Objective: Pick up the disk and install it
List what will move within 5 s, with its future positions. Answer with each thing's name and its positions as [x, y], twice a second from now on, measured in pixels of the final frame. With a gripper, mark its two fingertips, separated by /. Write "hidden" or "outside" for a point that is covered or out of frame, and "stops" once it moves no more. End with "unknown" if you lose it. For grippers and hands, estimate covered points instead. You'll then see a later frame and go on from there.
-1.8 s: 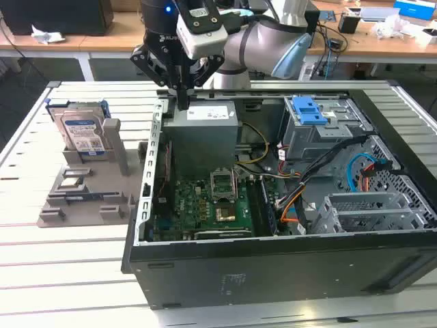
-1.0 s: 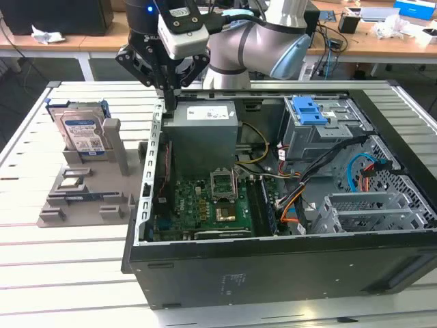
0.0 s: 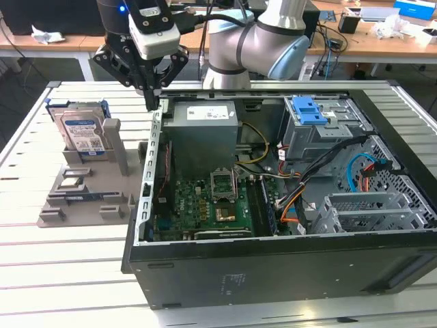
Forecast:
black two-finger gripper: [150, 110]/[155, 110] [141, 110]/[146, 110] [128, 111]/[132, 110] [115, 111]/[120, 110] [107, 111]/[112, 110] [98, 111]/[103, 111] [89, 112]/[94, 111] [80, 112]/[85, 111] [73, 112]/[78, 111] [63, 112]/[68, 111] [57, 113]/[62, 111]

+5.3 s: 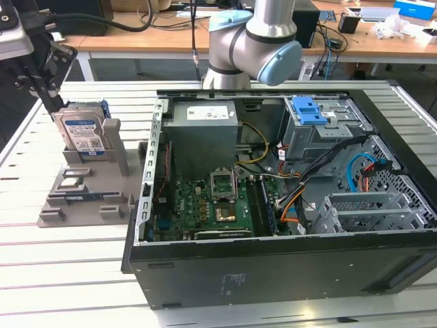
black two-finger gripper: [54, 113]/[59, 111] [50, 111]/[55, 109] [46, 109]/[51, 107] [43, 108]/[47, 106] [40, 107]/[45, 105] [38, 107]/[43, 105] [37, 107]/[42, 105] [37, 107]/[42, 105] [34, 107]/[44, 104] [28, 107]/[48, 103] [21, 107]/[53, 102]

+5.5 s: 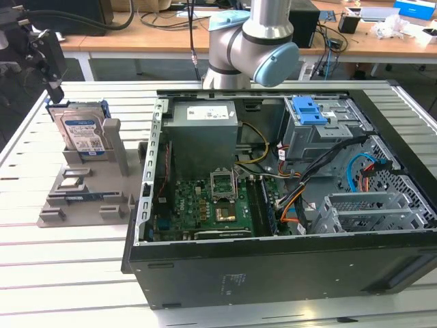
black two-finger gripper: [15, 107]/[58, 101] [15, 107]/[59, 100] [15, 109]/[59, 99] [15, 110]/[59, 98] [15, 111]/[59, 96] [15, 112]/[59, 95] [15, 113]/[59, 94] [14, 113]/[58, 93] stops

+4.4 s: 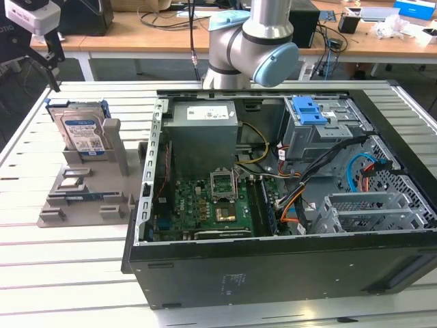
black two-finger gripper: [14, 115]/[57, 92] [14, 116]/[56, 91] [14, 116]/[56, 90] [14, 117]/[55, 90] [14, 117]/[53, 89] [15, 117]/[49, 88] [15, 118]/[45, 87] [16, 118]/[41, 86] [17, 118]/[39, 86] stops

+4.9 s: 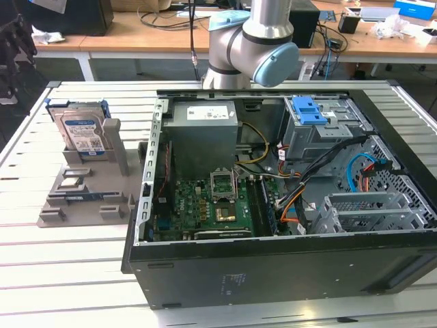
black two-finger gripper: [20, 118]/[36, 85] [26, 115]/[41, 85] [33, 112]/[46, 85] [39, 110]/[51, 85] [45, 109]/[57, 86] [51, 114]/[63, 91] [54, 114]/[66, 91] [58, 117]/[69, 94] [60, 121]/[72, 98] [61, 123]/[72, 101] [62, 124]/[72, 103]

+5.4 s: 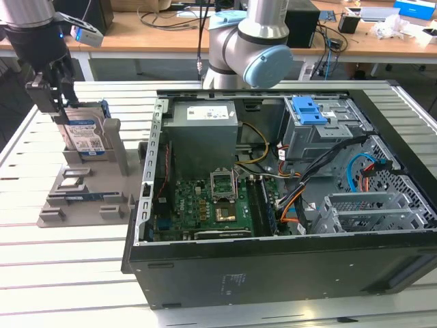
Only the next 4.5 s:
black two-finger gripper: [62, 124]/[72, 104] [65, 122]/[71, 109] [66, 120]/[70, 113] [66, 120]/[70, 113] [66, 120]/[70, 113] [66, 120]/[70, 113] [66, 121]/[70, 113] [67, 123]/[70, 115] stops

